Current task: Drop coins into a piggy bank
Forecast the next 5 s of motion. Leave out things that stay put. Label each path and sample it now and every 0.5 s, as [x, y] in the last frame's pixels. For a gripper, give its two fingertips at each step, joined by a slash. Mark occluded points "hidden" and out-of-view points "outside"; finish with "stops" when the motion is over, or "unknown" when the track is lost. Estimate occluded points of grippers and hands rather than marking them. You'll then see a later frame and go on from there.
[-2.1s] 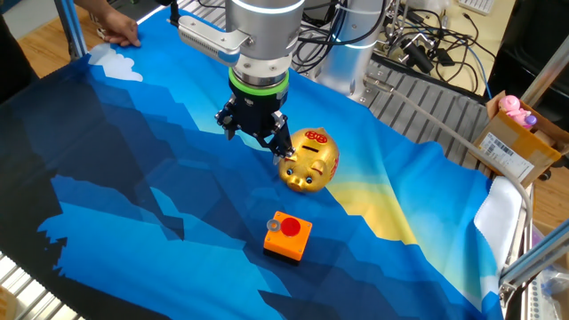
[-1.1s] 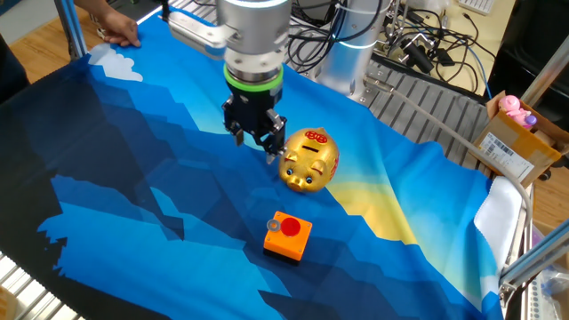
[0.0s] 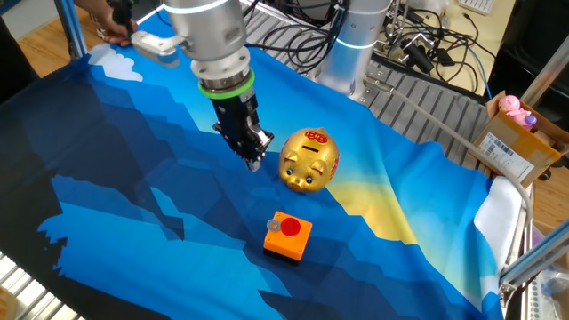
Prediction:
gripper: [255, 168]/[255, 168] [257, 180]/[250, 177] [261, 197]/[255, 193] [267, 208]/[254, 201] [276, 217]/[264, 210] [270, 225]/[259, 218] [273, 226]/[261, 219] stops

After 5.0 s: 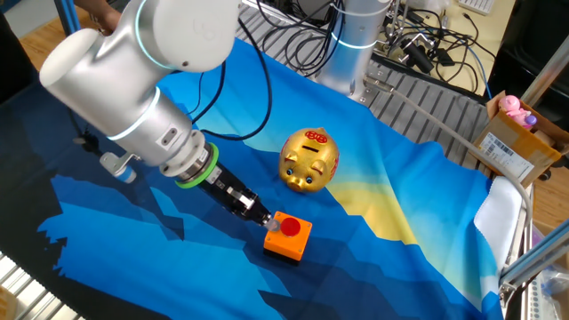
gripper: [274, 227]/[262, 221] [277, 228]/[265, 222] [280, 229]/[269, 223] [282, 229]/[270, 223] [282, 228]/[271, 223] [282, 226]/[274, 223] [282, 224]/[276, 222] [282, 224]/[277, 222] [281, 223]/[279, 222] [282, 218]/[281, 217] [283, 218]/[281, 217]

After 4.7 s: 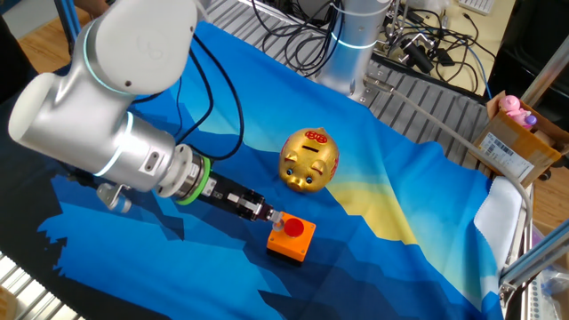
silver coin: [277, 226] [277, 226] [277, 226] [277, 226] [280, 212] [284, 194] [281, 195] [282, 191] hidden hidden hidden
gripper: [282, 219]/[280, 218] [283, 218]/[281, 217] [282, 218]/[281, 218] [283, 218]/[281, 217] [284, 205]/[284, 204] [289, 188]/[289, 188] [288, 186]/[288, 186] [292, 183]/[292, 182] [298, 163]/[297, 162] [307, 150]/[307, 149] [319, 141]/[319, 140]

